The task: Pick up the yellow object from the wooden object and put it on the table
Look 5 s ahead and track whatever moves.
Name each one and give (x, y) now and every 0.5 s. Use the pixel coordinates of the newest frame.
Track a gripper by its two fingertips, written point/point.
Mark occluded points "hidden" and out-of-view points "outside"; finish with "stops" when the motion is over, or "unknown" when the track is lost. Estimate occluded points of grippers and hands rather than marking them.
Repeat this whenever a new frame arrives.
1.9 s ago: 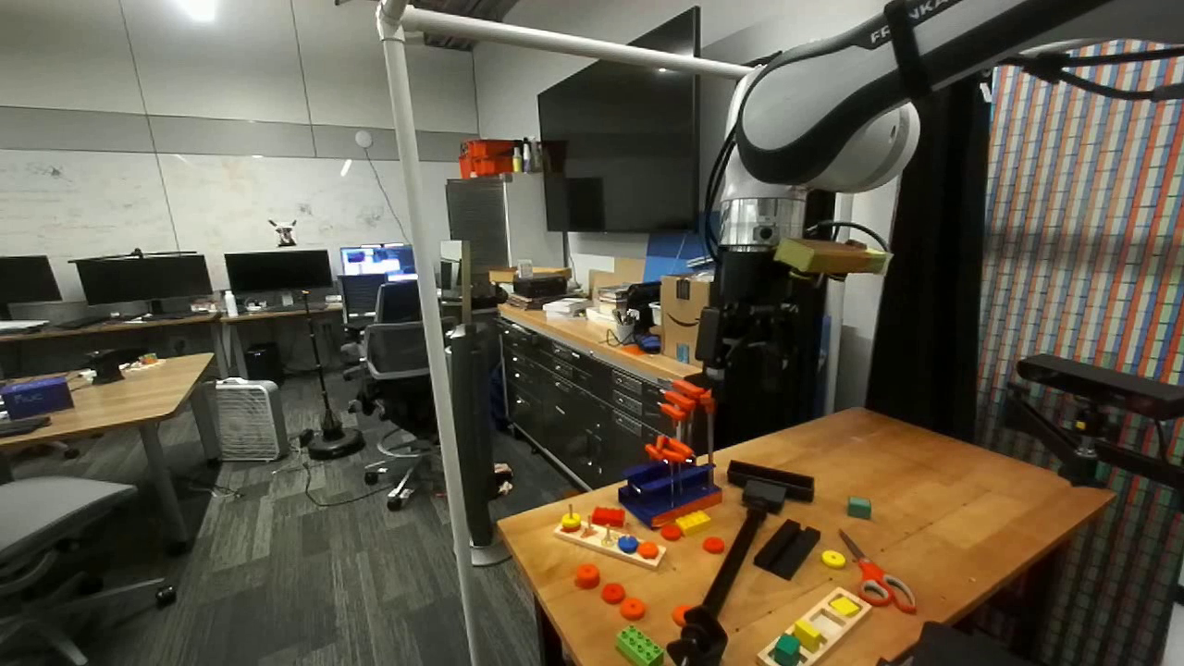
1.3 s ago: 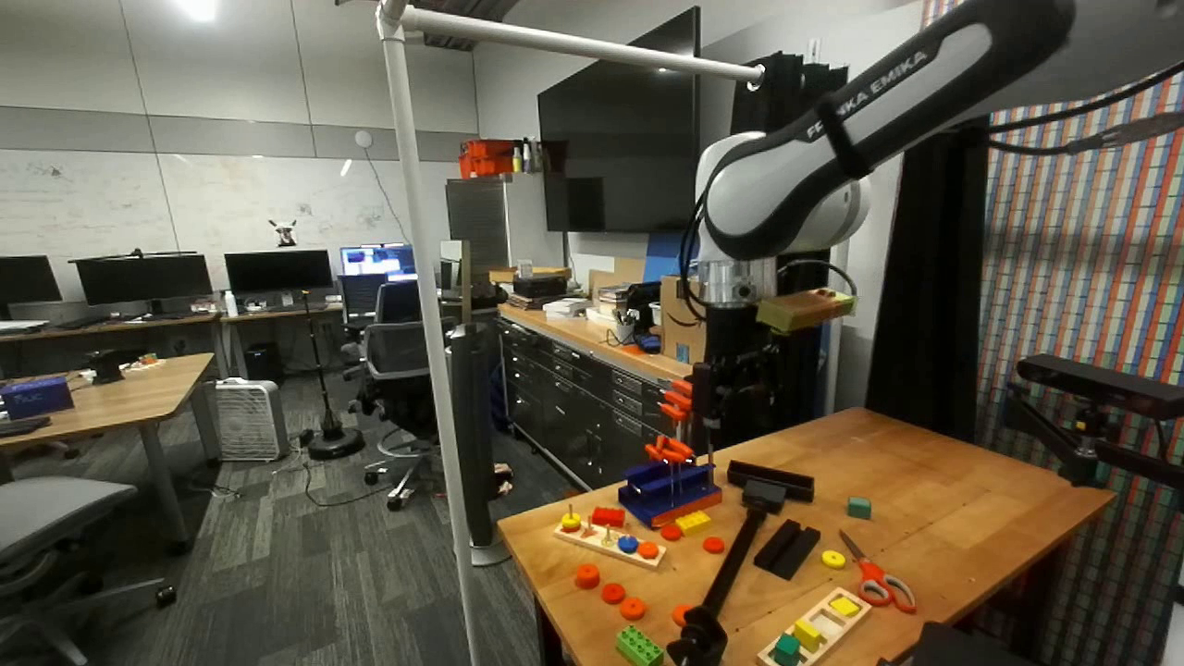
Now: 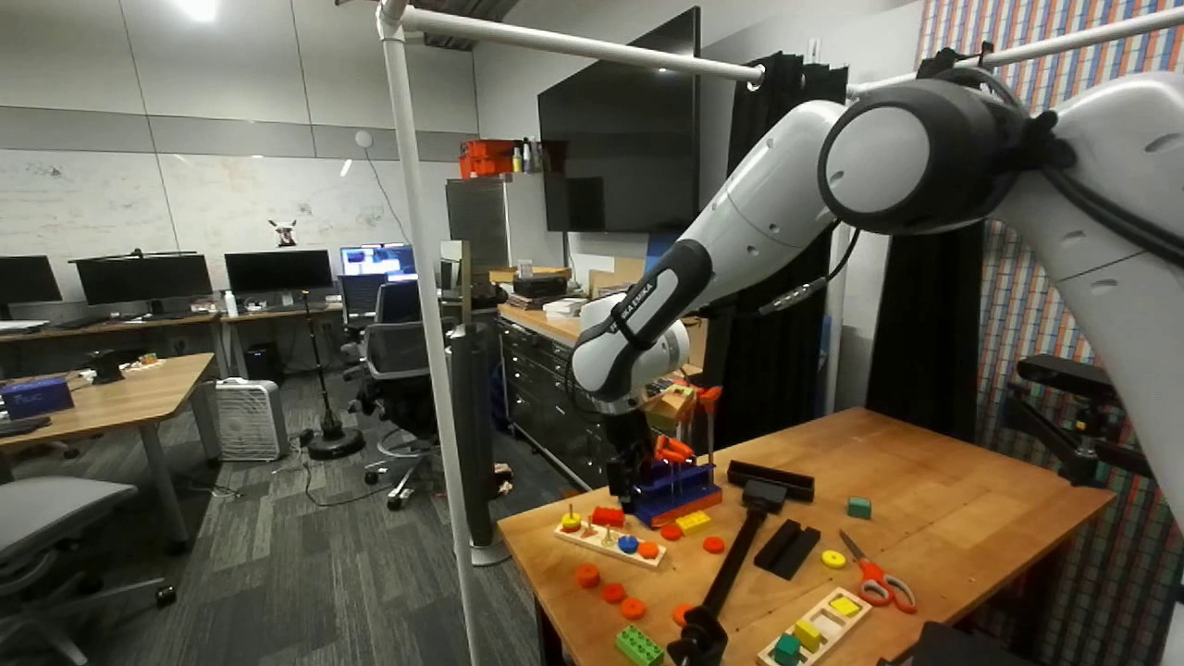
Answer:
yellow ring: (570, 524) (570, 524) (570, 524) hidden (570, 524) (570, 524) (568, 525) (566, 526) (563, 527) (557, 523) (548, 511)
gripper: (647, 486)/(631, 512) (627, 505)/(615, 530) (609, 528)/(597, 551) (594, 518)/(580, 540) (587, 512)/(573, 534) (582, 518)/(568, 541) (572, 517)/(559, 541) (570, 517)/(558, 539) (568, 526)/(562, 537) (565, 522)/(559, 533) (553, 510)/(546, 521)

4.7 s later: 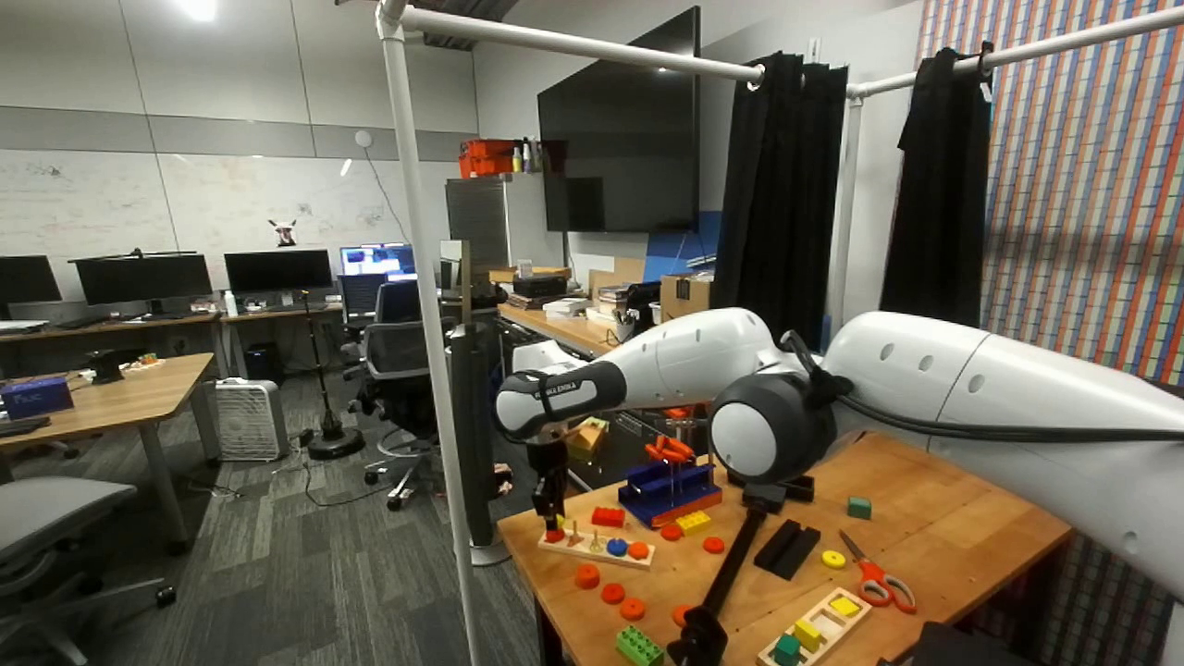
yellow ring: (553, 520) (543, 503) (549, 466) (583, 425) (607, 419) (626, 427) (664, 448) (709, 481) (777, 541) (799, 568) (794, 578)
gripper: (560, 517)/(553, 528) (547, 501)/(540, 513) (552, 465)/(543, 477) (589, 421)/(578, 432) (615, 417)/(601, 427) (634, 426)/(618, 432) (672, 447)/(655, 451) (716, 478)/(699, 483) (799, 550)/(781, 557) (807, 568)/(791, 575) (807, 566)/(783, 576)

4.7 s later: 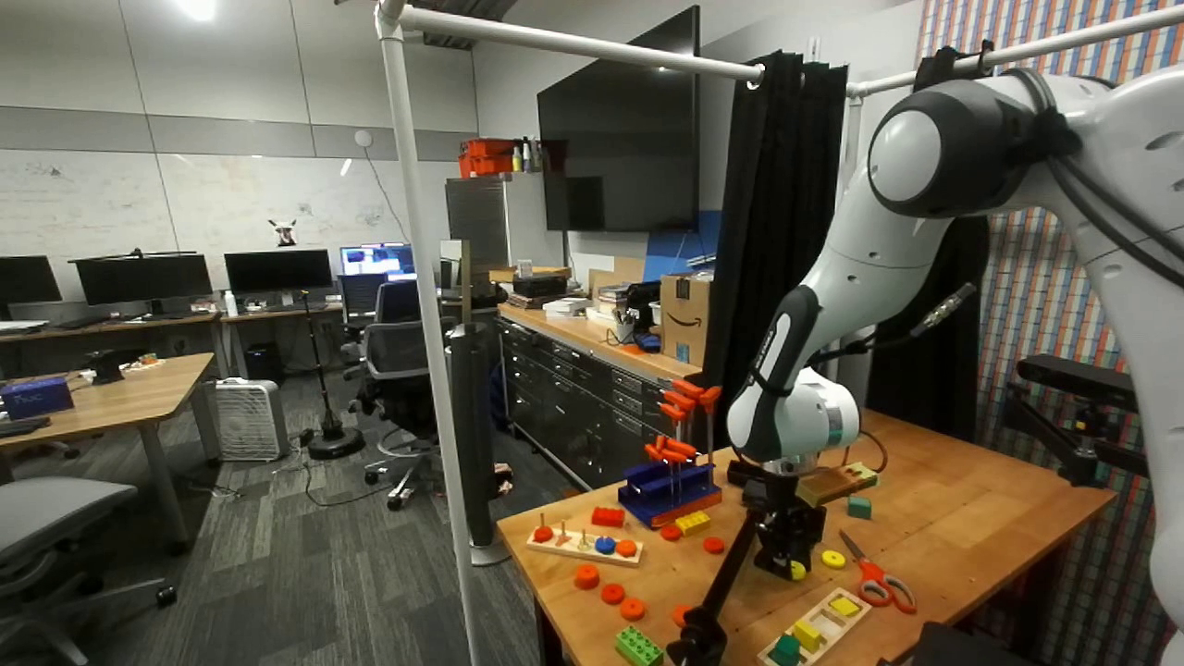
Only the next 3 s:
gripper: (803, 568)/(787, 575) (813, 563)/(781, 576) (813, 553)/(776, 568) (802, 499)/(763, 516) (820, 457)/(781, 476) (848, 401)/(830, 424) (853, 381)/(845, 408)

